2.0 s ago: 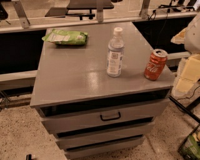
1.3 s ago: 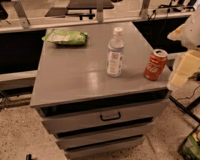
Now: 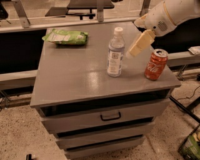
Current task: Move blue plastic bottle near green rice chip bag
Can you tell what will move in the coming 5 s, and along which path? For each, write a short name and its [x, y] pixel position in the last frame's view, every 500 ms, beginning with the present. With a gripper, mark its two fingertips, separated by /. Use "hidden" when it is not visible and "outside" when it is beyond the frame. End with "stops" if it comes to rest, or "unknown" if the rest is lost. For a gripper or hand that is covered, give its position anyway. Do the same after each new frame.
clear plastic water bottle: [116, 54] [116, 54] [116, 54] [116, 54] [116, 54] [116, 54] [116, 54] [114, 52] [115, 44] [117, 32] [117, 22]
robot gripper: [128, 56]/[134, 23] [122, 53]/[131, 25] [123, 55]/[132, 28] [122, 59]/[131, 31] [118, 61]/[126, 32] [115, 61]/[120, 32] [112, 60]/[118, 34] [111, 57]/[115, 38] [111, 48]/[115, 31] [112, 36]/[116, 20] [112, 26]/[116, 10]

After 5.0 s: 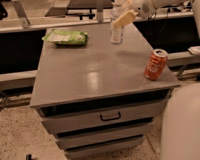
clear plastic water bottle: [117, 22] [116, 19] [115, 18] [110, 15] [105, 13] [102, 16] [97, 19] [95, 23] [94, 25] [94, 27] [93, 28]
robot gripper: [112, 26]/[116, 10] [111, 24]/[115, 9] [110, 22]/[114, 8] [104, 19]/[108, 6] [98, 16]/[102, 4] [95, 17]/[100, 7] [91, 19]/[95, 9] [89, 23]/[93, 13] [88, 25]/[93, 15] [88, 27]/[92, 17] [87, 28]/[91, 18]

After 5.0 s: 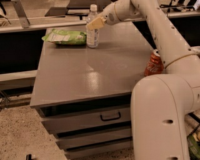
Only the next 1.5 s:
robot gripper: [87, 28]/[91, 18] [85, 32]/[91, 15] [92, 30]/[97, 10] [99, 27]/[104, 7]

